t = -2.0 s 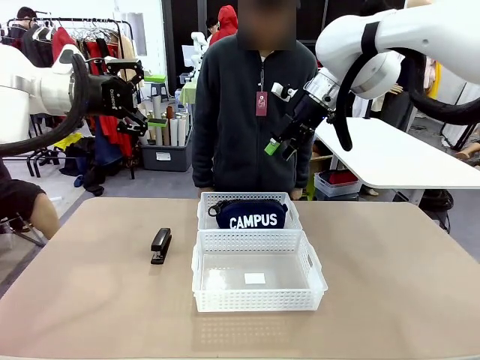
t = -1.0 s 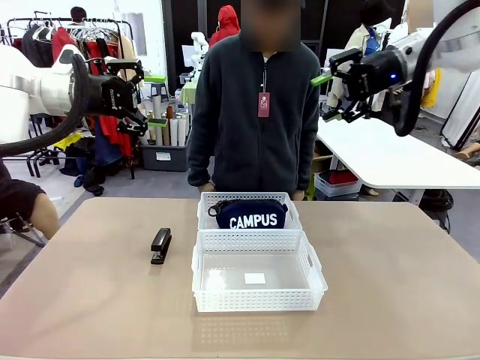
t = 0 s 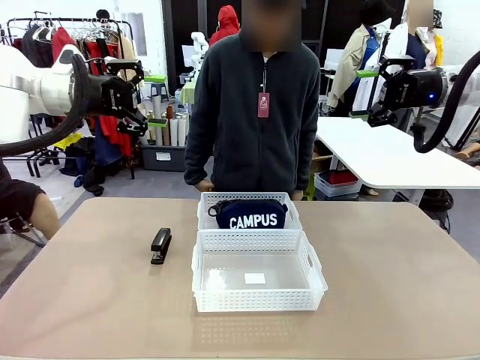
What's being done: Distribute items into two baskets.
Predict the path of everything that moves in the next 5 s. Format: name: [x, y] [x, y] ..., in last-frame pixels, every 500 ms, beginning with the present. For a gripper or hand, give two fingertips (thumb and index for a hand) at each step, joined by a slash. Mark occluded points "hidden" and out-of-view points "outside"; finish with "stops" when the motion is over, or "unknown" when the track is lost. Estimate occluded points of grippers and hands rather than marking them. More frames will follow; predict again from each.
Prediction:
hand on the left: [213, 189]/[209, 197] [211, 194]/[205, 201] [193, 161]/[187, 166] [183, 189]/[166, 212] [184, 195]/[166, 218] [187, 190]/[169, 212] [191, 186]/[172, 208] [194, 185]/[175, 208] stops
hand on the right: [292, 200]/[295, 206] [291, 199]/[294, 205] [289, 198]/[292, 205] [281, 196]/[283, 204] [283, 200]/[286, 207] [289, 202]/[293, 209] stops
robot's left gripper: [165, 82]/[166, 121] [165, 82]/[166, 121] [165, 82]/[166, 121] [165, 82]/[166, 121] [165, 82]/[166, 121] [165, 82]/[166, 121] [165, 82]/[166, 121] [174, 93]/[167, 130] [174, 115]/[149, 136] [170, 153]/[140, 154] [164, 178]/[132, 174]

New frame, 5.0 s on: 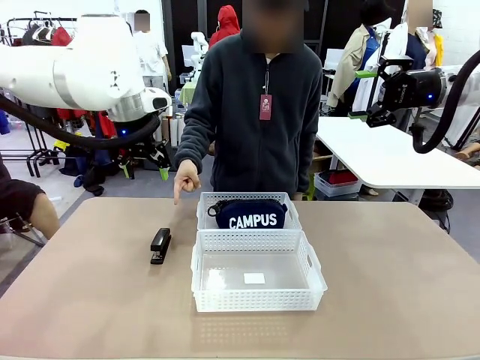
black stapler: [161, 245] [161, 245] [161, 245] [161, 245] [161, 245] [161, 245] [160, 245] [159, 246] [159, 240] [161, 225] [163, 211]
hand on the left: [196, 184]/[176, 204] [196, 184]/[176, 204] [196, 184]/[175, 203] [198, 184]/[177, 204] [197, 184]/[177, 204] [196, 184]/[176, 203] [196, 184]/[176, 203] [196, 184]/[176, 204] [199, 185]/[181, 204] [207, 188]/[194, 202] [214, 190]/[206, 200]
robot's left gripper: [164, 178]/[132, 174] [166, 179]/[134, 175] [166, 180]/[134, 176] [167, 199]/[134, 195] [170, 218]/[137, 213] [168, 232]/[136, 229] [169, 243]/[138, 241] [168, 247]/[142, 246] [163, 248]/[152, 248] [166, 245]/[156, 244] [169, 221]/[158, 221]

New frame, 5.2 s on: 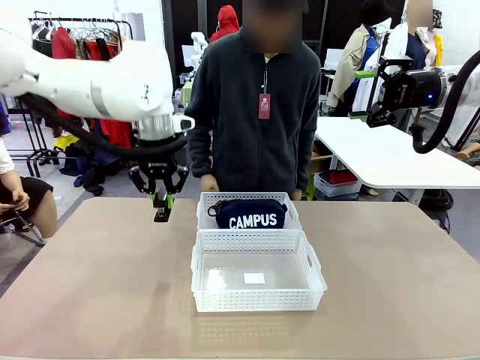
black stapler: [163, 205] [159, 175] [155, 149] [153, 133] stops
hand on the left: [217, 191]/[211, 199] [212, 196]/[207, 203] [211, 197]/[206, 204] [211, 197]/[206, 204] [211, 197]/[206, 204] [211, 197]/[206, 204] [211, 190]/[207, 196] [219, 169]/[217, 179] [238, 202]/[231, 228] [240, 206]/[233, 235] [235, 204]/[227, 234]
hand on the right: [292, 199]/[295, 205] [292, 199]/[295, 205] [292, 199]/[295, 205] [292, 199]/[295, 205] [291, 199]/[294, 205] [291, 199]/[294, 205] [290, 198]/[293, 205] [287, 196]/[289, 203] [279, 193]/[281, 200] [280, 194]/[282, 202] [285, 195]/[287, 202]
robot's left gripper: [170, 208]/[158, 208] [165, 173]/[153, 172] [163, 148]/[150, 148] [160, 131]/[146, 130] stops

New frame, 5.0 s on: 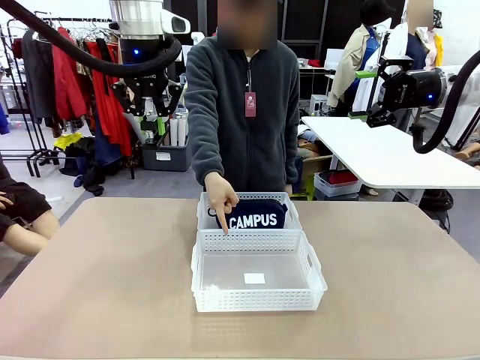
black stapler: [154, 133] [168, 139] [183, 145] [212, 151] [227, 151] [231, 157] [251, 189] [256, 224] [257, 241] stops
robot's left gripper: [161, 133]/[148, 133] [169, 139]/[157, 138] [184, 147]/[174, 144] [211, 154]/[204, 149] [224, 155]/[218, 149] [224, 155]/[218, 149] [248, 189]/[246, 182] [249, 230]/[249, 223] [247, 245]/[248, 236] [247, 246]/[248, 238] [248, 248]/[248, 240]

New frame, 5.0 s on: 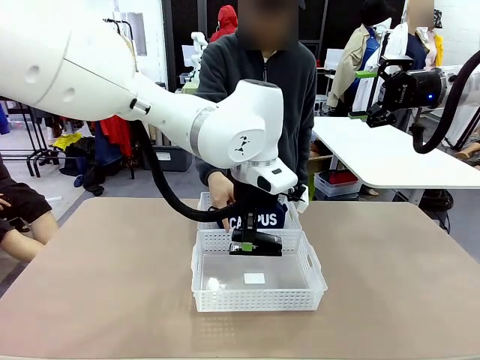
black stapler: [256, 244] [255, 254] [255, 264] [254, 270] stops
hand on the left: [235, 203]/[227, 232] [234, 199]/[227, 224] [219, 181]/[215, 197] [205, 183]/[200, 191] [210, 196]/[205, 203] outside outside outside outside outside outside
hand on the right: [293, 198]/[295, 205] [293, 198]/[296, 205] [293, 198]/[296, 205] [293, 199]/[296, 205] [294, 199]/[297, 205] [301, 201]/[303, 207] [303, 201]/[306, 208] stops
robot's left gripper: [248, 248]/[248, 240] [249, 257]/[248, 249] [247, 269]/[246, 261] [247, 274]/[247, 267] [248, 276]/[246, 266] [248, 280]/[245, 259] [247, 279]/[244, 256] [248, 279]/[245, 256] [249, 279]/[245, 256] [246, 263]/[239, 241] [252, 233]/[233, 217]

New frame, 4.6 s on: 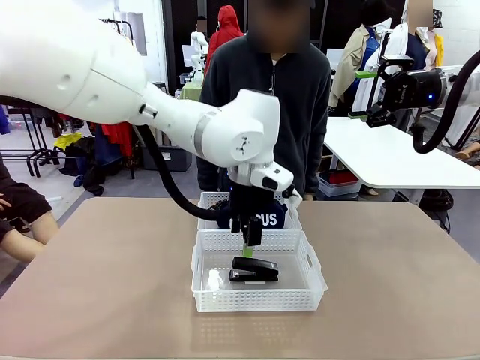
robot's left gripper: [246, 257]/[237, 235] [253, 226]/[230, 212] [246, 201]/[218, 196] [247, 202]/[220, 196] [243, 182]/[216, 190] [202, 114]/[188, 145] [157, 98]/[155, 135] [154, 101]/[153, 138] [149, 96]/[149, 133] [144, 82]/[149, 120] [142, 80]/[147, 119]

